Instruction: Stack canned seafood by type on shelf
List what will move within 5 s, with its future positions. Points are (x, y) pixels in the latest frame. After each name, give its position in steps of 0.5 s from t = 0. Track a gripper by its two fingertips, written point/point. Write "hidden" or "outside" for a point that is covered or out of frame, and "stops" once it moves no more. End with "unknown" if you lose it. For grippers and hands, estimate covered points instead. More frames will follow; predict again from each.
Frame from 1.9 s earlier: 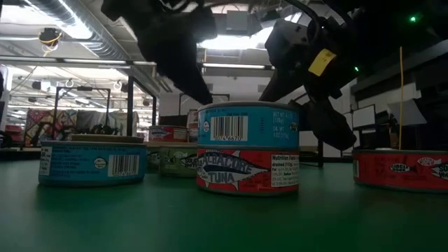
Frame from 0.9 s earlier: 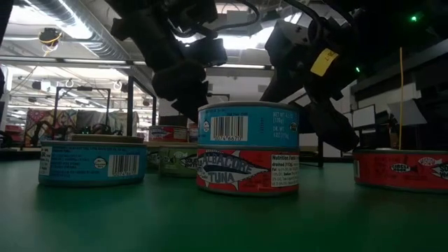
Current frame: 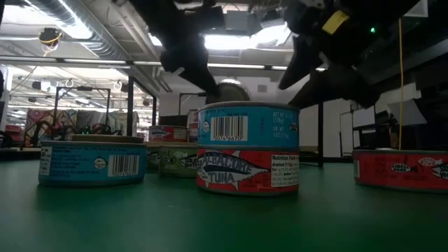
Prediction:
pink salmon can: (228, 100) (210, 92) (203, 102) (203, 107) (204, 108) (205, 110) stops
robot's left gripper: (218, 91)/(218, 96) (203, 77)/(203, 89) (197, 90)/(197, 101) (197, 95)/(197, 107) (198, 95)/(198, 107) (198, 97)/(198, 111) (200, 94)/(199, 110) (192, 97)/(190, 113) (205, 74)/(205, 89) (187, 81)/(189, 88) (133, 107)/(134, 103)
robot's right gripper: (289, 109)/(281, 89) (302, 103)/(293, 86) (302, 104)/(293, 87) (304, 106)/(294, 89) (304, 106)/(294, 89) (305, 106)/(294, 89) (305, 106)/(294, 89) (305, 106)/(294, 89) (304, 106)/(294, 89) (312, 113)/(298, 98) (310, 111)/(296, 97)

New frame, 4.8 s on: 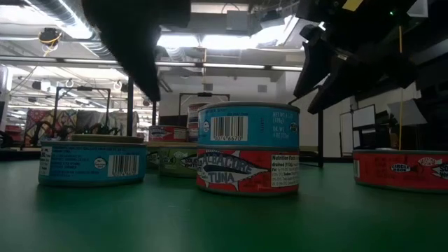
blue tuna can: (92, 163) (92, 163) (95, 159) (103, 147) (108, 151) (107, 160) stops
pink salmon can: (107, 153) (107, 153) (107, 153) hidden hidden (111, 134) (119, 126) (133, 117) (158, 107) (182, 97) (194, 95)
robot's left gripper: (156, 102)/(156, 101) (123, 111)/(123, 109) (118, 136)/(118, 142) (112, 142)/(111, 147) (111, 144)/(111, 146) (113, 126)/(113, 126) (116, 90)/(116, 90) (139, 86)/(139, 86) (153, 75)/(153, 75) (191, 53)/(191, 53) (203, 54)/(203, 54)
robot's right gripper: (310, 111)/(296, 97) (310, 112)/(296, 97) (308, 110)/(294, 96) (307, 110)/(294, 96) (307, 110)/(294, 96) (307, 110)/(294, 96) (307, 109)/(293, 95) (302, 106)/(289, 93) (282, 90)/(271, 78) (276, 83)/(264, 72) (254, 73)/(241, 63)

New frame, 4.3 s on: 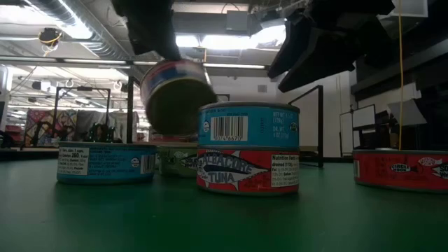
pink salmon can: (178, 97) (190, 95) (202, 93) (208, 92) (209, 92) (213, 89) (217, 84) (217, 82) (209, 68) (209, 71) (210, 84)
robot's left gripper: (176, 59)/(176, 59) (200, 55)/(200, 55) (204, 53)/(204, 53) (204, 53)/(204, 53) (205, 52)/(205, 52) (210, 48)/(210, 48) (213, 46)/(213, 45) (203, 53)/(203, 39) (171, 42)/(170, 36) (173, 40)/(173, 36) (174, 48)/(175, 46)
robot's right gripper: (281, 89)/(269, 76) (261, 70)/(247, 59) (248, 71)/(235, 61) (243, 67)/(230, 55) (230, 75)/(217, 59) (229, 79)/(217, 62) (227, 78)/(218, 66) (226, 79)/(219, 66) (211, 64)/(210, 50) (211, 69)/(211, 57) (213, 78)/(214, 69)

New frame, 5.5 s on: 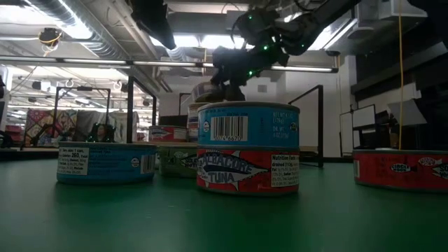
robot's right gripper: (210, 97)/(210, 85) (214, 101)/(213, 90) (213, 103)/(212, 91) (213, 104)/(212, 90) (213, 104)/(212, 90) (214, 105)/(212, 92) (213, 101)/(211, 88) (218, 108)/(214, 96) (217, 104)/(213, 92) (222, 109)/(217, 97) (234, 100)/(229, 86)

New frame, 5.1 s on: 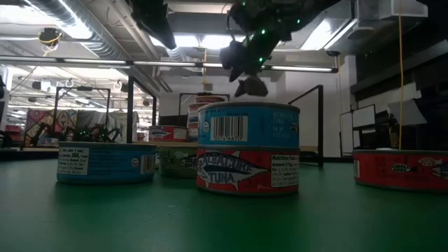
green tuna can: (174, 158) (174, 158) (174, 158) (174, 158) (174, 158) (174, 158) (175, 157) (190, 149) (207, 137) (220, 127) hidden
robot's left gripper: (174, 49)/(176, 48) (179, 39)/(178, 35) (185, 63)/(183, 57) (169, 122)/(164, 122) (173, 147)/(169, 151) (171, 149)/(166, 153) (170, 152)/(170, 153) (185, 140)/(185, 140) (213, 121)/(213, 121) (230, 105)/(230, 105) (235, 97)/(235, 97)
robot's right gripper: (236, 95)/(231, 81) (263, 62)/(260, 50) (300, 52)/(291, 53) (274, 61)/(262, 64) (257, 108)/(243, 99) (248, 136)/(235, 120) (238, 127)/(227, 112) (239, 128)/(226, 110) (239, 127)/(227, 108) (241, 127)/(230, 106) (246, 129)/(237, 113)

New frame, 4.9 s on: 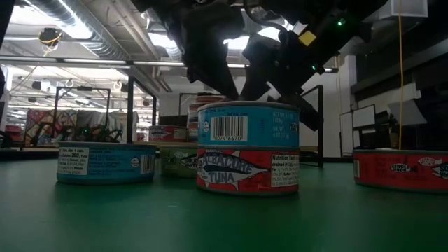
robot's left gripper: (235, 96)/(235, 96) (234, 97)/(235, 95) (219, 77)/(220, 70) (215, 65)/(216, 58) (215, 65)/(216, 58) (215, 66)/(216, 58) (215, 65)/(216, 57) (204, 60)/(200, 50) (192, 117)/(184, 114) (194, 146)/(185, 149) (191, 152)/(186, 156)
robot's right gripper: (247, 130)/(236, 111) (246, 127)/(240, 117) (257, 128)/(251, 118) (260, 126)/(255, 116) (259, 135)/(255, 126) (260, 140)/(253, 125) (261, 141)/(253, 124) (263, 133)/(253, 117) (272, 135)/(256, 118) (279, 139)/(257, 125) (278, 139)/(257, 125)

